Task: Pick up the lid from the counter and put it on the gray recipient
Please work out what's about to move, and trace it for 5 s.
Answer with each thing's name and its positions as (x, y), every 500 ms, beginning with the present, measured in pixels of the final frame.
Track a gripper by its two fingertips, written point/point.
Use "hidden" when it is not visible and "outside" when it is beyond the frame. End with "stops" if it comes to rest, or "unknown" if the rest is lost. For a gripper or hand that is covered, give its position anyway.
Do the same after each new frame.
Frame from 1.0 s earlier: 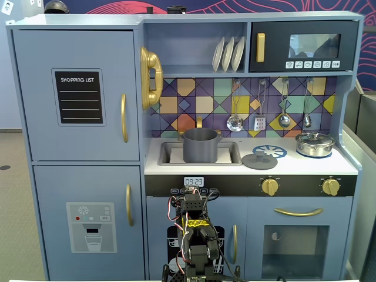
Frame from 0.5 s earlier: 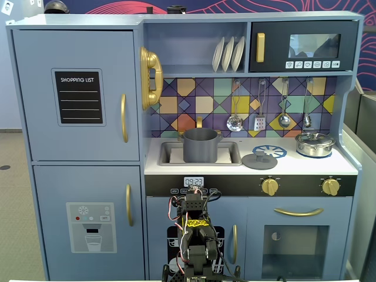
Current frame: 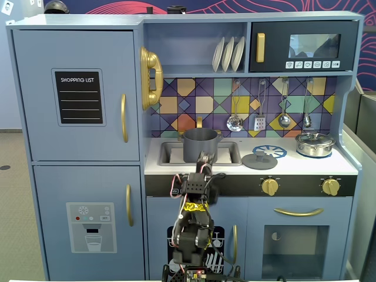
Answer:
gray pot lid: (260, 161) (260, 161) (260, 161) (260, 161) (260, 161) (261, 160) (253, 146) (233, 129) (215, 129) (200, 129) (201, 130)
black robot gripper: (206, 183)/(214, 184) (230, 152)/(244, 152) (247, 153)/(261, 155) (253, 156)/(265, 157) (257, 156)/(266, 157) (259, 155)/(264, 156) (251, 141)/(256, 142) (230, 124)/(235, 125) (212, 124)/(217, 124) (197, 124)/(203, 124) (198, 125)/(204, 125)

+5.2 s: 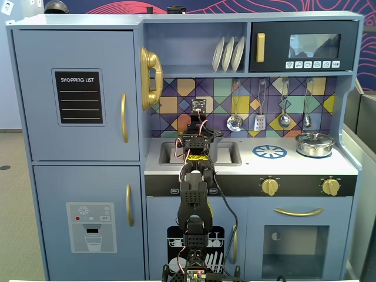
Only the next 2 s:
black robot gripper: (198, 126)/(204, 126) (196, 128)/(207, 128) (196, 151)/(205, 151) (197, 187)/(202, 187) (195, 201)/(199, 201)

